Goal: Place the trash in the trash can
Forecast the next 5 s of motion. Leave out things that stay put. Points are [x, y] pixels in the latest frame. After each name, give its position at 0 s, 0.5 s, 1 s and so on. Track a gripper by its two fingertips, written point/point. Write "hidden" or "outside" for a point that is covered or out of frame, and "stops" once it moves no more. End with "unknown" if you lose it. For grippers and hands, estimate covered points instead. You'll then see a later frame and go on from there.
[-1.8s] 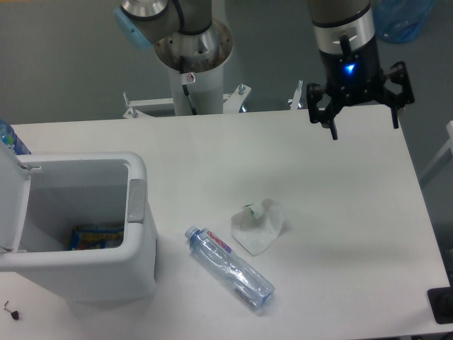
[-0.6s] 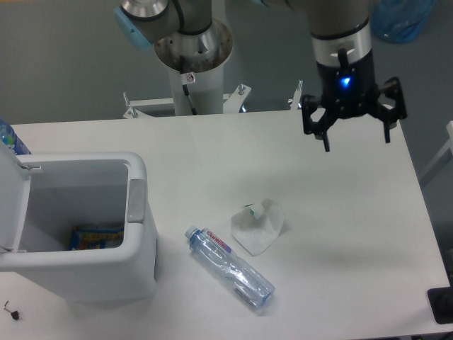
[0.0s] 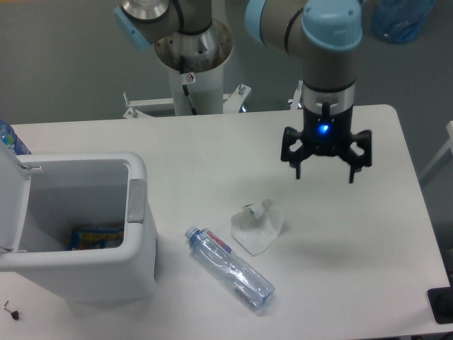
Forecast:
crumpled white plastic wrapper: [258, 227] [258, 227] [258, 227] [258, 227] [258, 227] [258, 229] [260, 231] [283, 234] [275, 215] [251, 195] [138, 185]
gripper: [350, 180]/[302, 176] [331, 195]/[285, 190] [306, 206]/[267, 192] [276, 213]/[241, 197] [264, 218]/[231, 201] [261, 214]/[243, 205] [254, 212]/[253, 211] [275, 212]/[275, 212] [286, 203]/[286, 203] [239, 169]/[239, 169] [125, 153]/[125, 153]

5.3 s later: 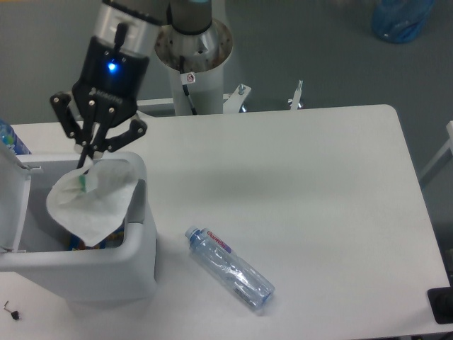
crumpled white plastic wrapper: [93, 200] [84, 218] [95, 227] stops
clear plastic water bottle: [231, 269] [231, 269] [231, 269] [231, 269] [231, 269] [231, 269] [231, 269] [231, 269] [231, 269] [233, 267] [240, 260]
gripper: [87, 171]/[84, 170] [92, 193]/[48, 177] [109, 192]/[50, 172] [239, 202]/[190, 204] [278, 224]/[240, 240] [280, 246]/[245, 263] [282, 268]/[249, 287] [277, 279]/[244, 299] [275, 284]/[242, 303] [271, 287]/[246, 302] [270, 288]/[247, 301]

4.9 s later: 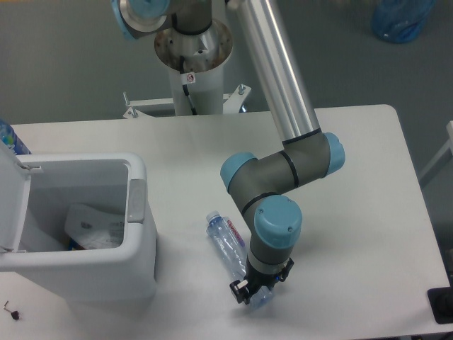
clear plastic water bottle: [240, 260] [240, 259] [241, 257] [249, 255] [263, 241] [245, 210] [191, 185] [128, 187] [75, 196] [63, 213] [70, 224]
gripper: [270, 288]/[247, 301] [269, 288]/[247, 300] [269, 286]/[248, 298] [274, 284]/[252, 296] [306, 264]/[277, 277] [287, 218]/[249, 229] [222, 192]/[177, 200] [141, 199]/[93, 201] [103, 209]/[54, 209] [83, 232]/[35, 232] [93, 240]/[40, 239]

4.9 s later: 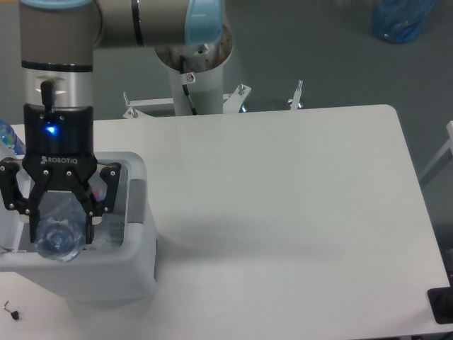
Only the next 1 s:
crumpled white plastic wrapper: [95, 228] [90, 228] [86, 227]
clear plastic water bottle: [67, 222] [81, 233] [92, 242]
gripper: [88, 240]/[42, 240] [106, 234]/[37, 233] [210, 217]/[144, 225]

